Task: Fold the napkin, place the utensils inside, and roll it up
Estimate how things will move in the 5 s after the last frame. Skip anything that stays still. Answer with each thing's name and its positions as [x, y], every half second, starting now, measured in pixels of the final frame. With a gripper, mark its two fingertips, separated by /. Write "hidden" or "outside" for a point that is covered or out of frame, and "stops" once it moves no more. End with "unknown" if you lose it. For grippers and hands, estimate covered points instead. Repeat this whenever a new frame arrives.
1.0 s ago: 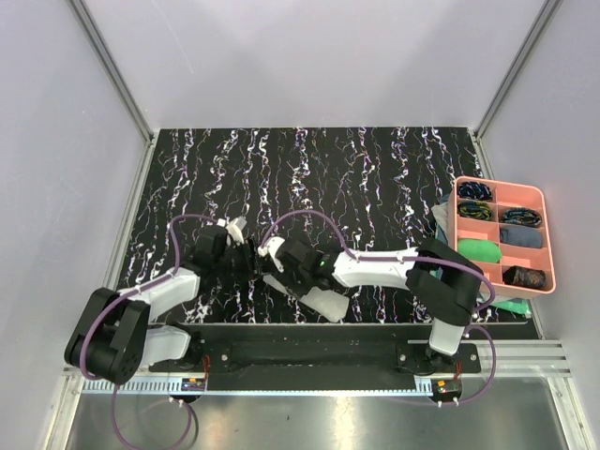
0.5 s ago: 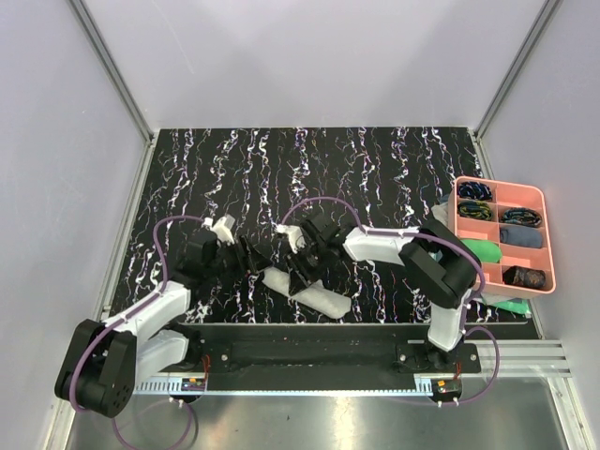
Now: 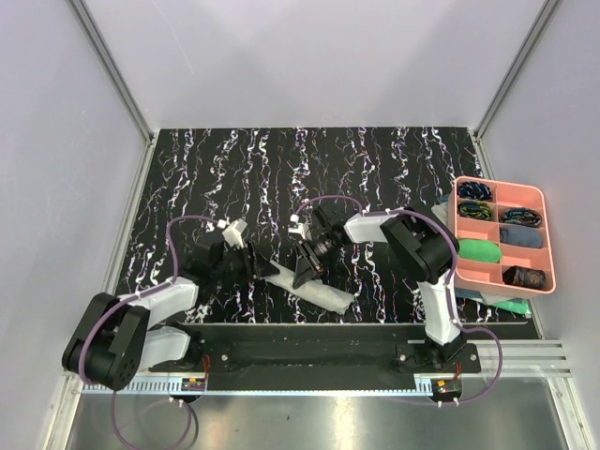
robot's left gripper: [270, 272]/[279, 270] [280, 272]/[280, 272] [279, 266]/[279, 266] [278, 265]/[278, 265] [278, 265]/[278, 265] [277, 265]/[278, 265] [260, 257]/[277, 253] [264, 260]/[276, 258] [272, 260]/[274, 259] [275, 258]/[275, 258] [276, 256]/[276, 256]
robot's right gripper: [295, 287]/[297, 287] [295, 279]/[302, 279] [290, 282]/[303, 265] [303, 296]/[315, 275] [305, 288]/[316, 266] [302, 287]/[312, 270] [301, 288]/[306, 280] [296, 290]/[301, 287] [295, 290]/[301, 288] [300, 279]/[319, 269] [297, 295]/[316, 274]

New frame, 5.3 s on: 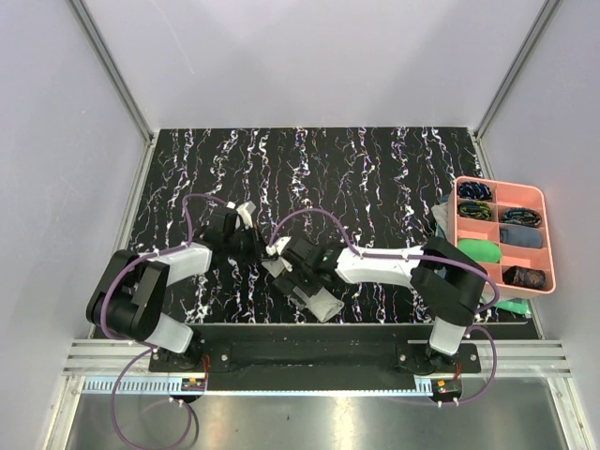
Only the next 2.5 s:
rolled grey napkin: [303, 288] [303, 286] [303, 275] [306, 253] [310, 228] [313, 202]
robot's left gripper: [276, 256]/[276, 256] [269, 254]/[282, 250] [238, 235]/[259, 223] [226, 220]/[250, 210] [217, 224]/[243, 219] [208, 219]/[236, 218]
robot's right gripper: [297, 300]/[315, 278] [294, 295]/[309, 279] [294, 283]/[307, 273] [304, 228]/[318, 223] [300, 205]/[323, 198] [309, 169]/[337, 160]

